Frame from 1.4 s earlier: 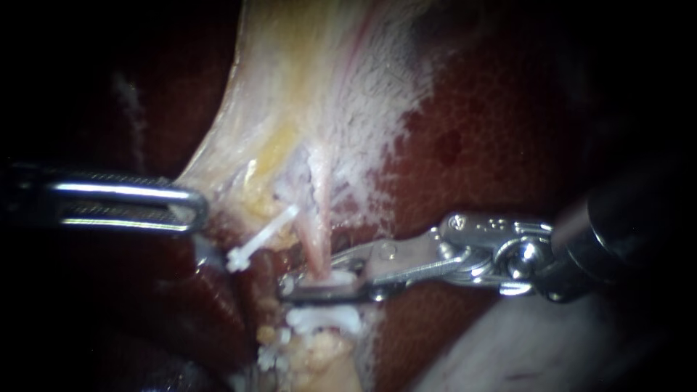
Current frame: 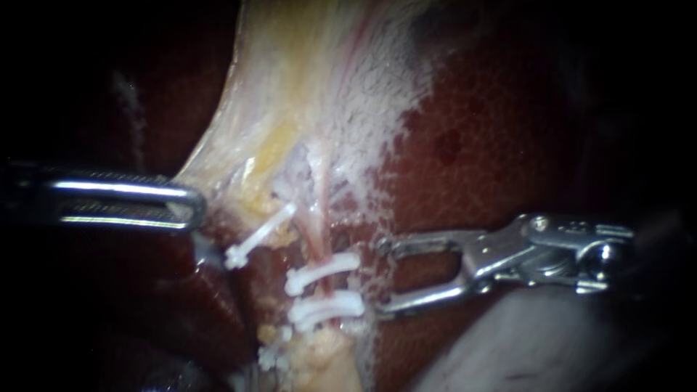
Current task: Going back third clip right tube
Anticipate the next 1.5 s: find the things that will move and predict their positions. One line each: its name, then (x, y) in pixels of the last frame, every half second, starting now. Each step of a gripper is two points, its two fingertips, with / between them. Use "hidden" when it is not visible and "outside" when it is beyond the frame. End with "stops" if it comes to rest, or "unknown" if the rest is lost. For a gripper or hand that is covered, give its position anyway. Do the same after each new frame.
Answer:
left gripper: (202, 197)/(202, 216) (199, 196)/(199, 214) (203, 194)/(203, 213) (216, 196)/(216, 215)
right gripper: (382, 246)/(378, 313) (417, 203)/(417, 281) (412, 206)/(417, 290) (415, 205)/(420, 290)

